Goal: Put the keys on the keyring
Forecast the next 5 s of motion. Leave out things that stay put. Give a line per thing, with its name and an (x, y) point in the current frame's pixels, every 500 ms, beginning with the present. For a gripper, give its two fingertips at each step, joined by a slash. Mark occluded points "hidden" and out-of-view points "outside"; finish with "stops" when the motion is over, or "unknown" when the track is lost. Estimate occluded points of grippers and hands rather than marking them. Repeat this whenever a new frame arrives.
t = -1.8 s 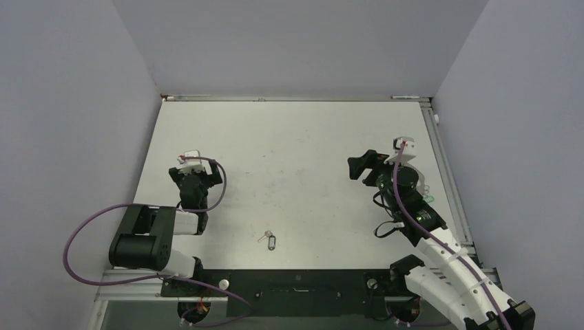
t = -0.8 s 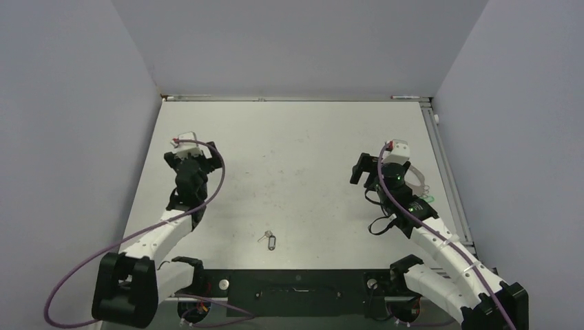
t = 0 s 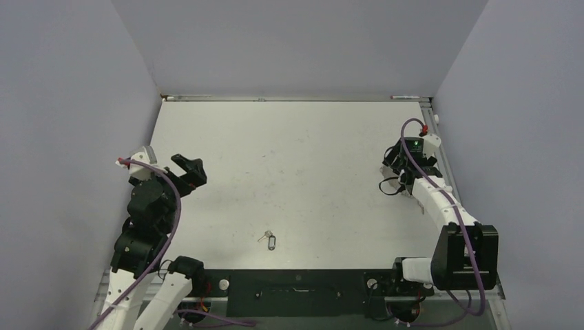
large metal keyring with tagged keys: (407, 182) (406, 180) (405, 179) (404, 177) (402, 176) (399, 175) (392, 173) (357, 169) (317, 176) (300, 188) (296, 196)
robot's left gripper: (171, 172)/(200, 159) (194, 183)/(223, 179) (197, 183)/(226, 180) (198, 184)/(226, 181) (199, 184)/(227, 181) (199, 184)/(227, 181) (199, 184)/(227, 181) (199, 184)/(227, 182) (206, 182)/(232, 185) (235, 184)/(250, 196) (252, 181)/(260, 195)
robot's right gripper: (391, 161)/(410, 172) (391, 163)/(403, 171) (386, 152)/(397, 161) (384, 155)/(391, 162) (384, 156)/(389, 161) (384, 156)/(386, 157) (368, 161)/(370, 162) (336, 162)/(338, 163) (316, 168)/(317, 167) (307, 175)/(308, 173) (296, 189)/(296, 186)

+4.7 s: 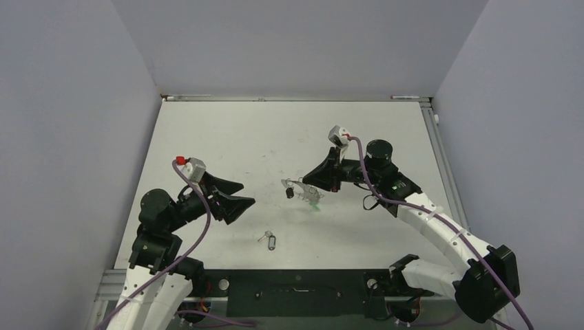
large metal keyring with tagged keys: (303, 191) (289, 200) (277, 209) (278, 210) (273, 213) (272, 214) (266, 213) (266, 197) (261, 187) (265, 193) (265, 194)
robot's left gripper: (243, 185)/(254, 198) (257, 175)/(263, 193) (265, 179)/(266, 195) (266, 182)/(268, 198) (268, 184)/(270, 201) (273, 192)/(274, 205) (273, 198)/(274, 200) (267, 178)/(268, 180) (261, 166)/(262, 167) (263, 170)/(264, 170) (265, 172)/(266, 172)
robot's right gripper: (303, 180)/(303, 178) (293, 198)/(293, 195) (287, 201)/(287, 197) (284, 199)/(284, 196) (279, 204)/(280, 201) (276, 204)/(276, 200) (273, 202)/(274, 192) (298, 193)/(309, 164) (282, 194)/(292, 169) (283, 191)/(291, 169) (283, 195)/(289, 178)

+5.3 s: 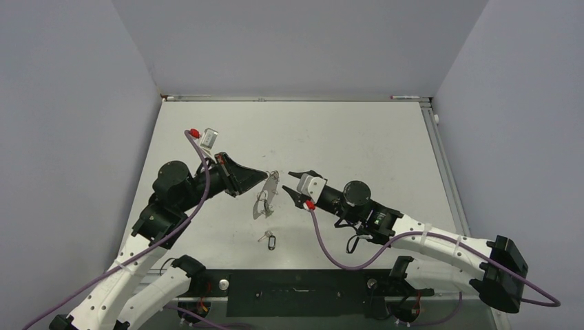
large metal keyring with tagged keys: (266, 195) (266, 195) (266, 196) (266, 196) (266, 195) (267, 195) (267, 195) (267, 195) (272, 190) (272, 207) (273, 218)
robot's left gripper: (266, 173)/(267, 173) (267, 172)/(267, 173) (267, 172)/(268, 172) (267, 173)/(267, 173) (266, 173)/(267, 173) (267, 172)/(268, 172) (267, 172)/(268, 172) (267, 172)/(268, 172) (263, 172)/(268, 175) (248, 169)/(263, 177) (262, 176)/(272, 186)
robot's right gripper: (283, 185)/(288, 173) (278, 185)/(283, 175) (277, 184)/(281, 176) (276, 184)/(279, 179) (274, 182)/(279, 173) (275, 180)/(279, 173) (276, 177)/(278, 172) (277, 175)/(278, 172) (278, 176)/(279, 173) (276, 193)/(277, 190) (276, 209)/(276, 208)

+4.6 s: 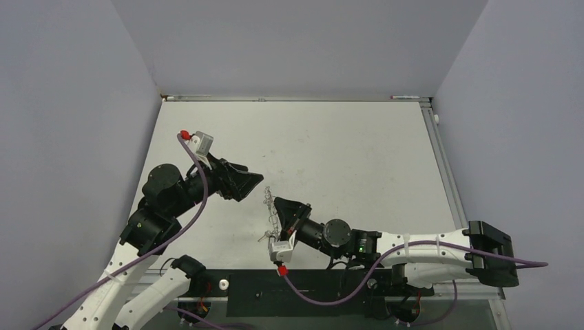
robot's left gripper: (248, 167)/(263, 175) (266, 181)/(273, 191) (272, 189)/(276, 196) (277, 194)/(279, 199) (280, 196)/(280, 198) (280, 193)/(281, 194) (275, 185)/(276, 186) (269, 179)/(270, 180) (264, 181)/(264, 182) (261, 183)/(262, 185) (262, 189)/(262, 191)
robot's right gripper: (274, 200)/(274, 198) (276, 210)/(276, 209) (279, 204)/(279, 204) (278, 201)/(278, 201) (279, 200)/(279, 199) (279, 196)/(279, 195) (281, 191)/(282, 188) (287, 190)/(292, 180) (303, 185)/(318, 167) (307, 160)/(328, 141) (302, 158)/(311, 144)

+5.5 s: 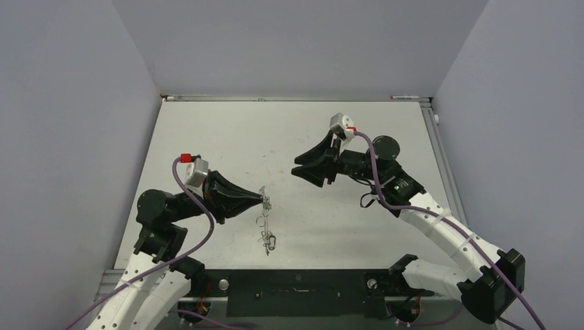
large metal keyring with tagged keys: (266, 218) (267, 216) (265, 215) (262, 216) (265, 215) (268, 216) (265, 217) (265, 217) (273, 211) (281, 197) (282, 193)
robot's left gripper: (262, 196)/(262, 198) (263, 195)/(263, 197) (264, 195)/(264, 196) (264, 194)/(264, 196) (264, 194)/(264, 196) (264, 194)/(264, 196) (264, 195)/(264, 197) (263, 188)/(264, 207) (251, 198)/(252, 216) (244, 189)/(246, 198) (249, 177)/(251, 185)
robot's right gripper: (292, 171)/(294, 160) (274, 197)/(276, 184) (265, 206)/(267, 191) (265, 199)/(266, 187) (264, 198)/(265, 194) (265, 201)/(266, 197) (265, 202)/(265, 196) (265, 201)/(265, 198) (275, 195)/(275, 191) (279, 180)/(279, 176) (283, 172)/(283, 169)

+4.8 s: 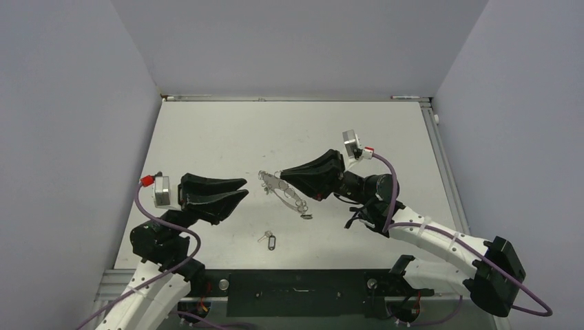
large metal keyring with tagged keys: (283, 192) (280, 195) (281, 195) (285, 194) (282, 197) (275, 212) (279, 207) (277, 211) (267, 223) (246, 240) (240, 244)
robot's left gripper: (245, 179)/(247, 188) (259, 176)/(261, 184) (274, 180)/(275, 189) (276, 181)/(278, 188) (274, 179)/(275, 186) (271, 178)/(272, 185) (271, 180)/(273, 187) (272, 182)/(273, 184) (272, 182)/(273, 184) (252, 165)/(266, 173) (204, 177)/(236, 177)
robot's right gripper: (282, 174)/(282, 171) (281, 172)/(281, 170) (279, 176)/(279, 174) (278, 180)/(277, 177) (277, 182)/(277, 179) (274, 187)/(274, 184) (275, 185)/(275, 182) (275, 184)/(275, 181) (276, 194)/(277, 179) (287, 181)/(297, 172) (253, 219)/(265, 210)

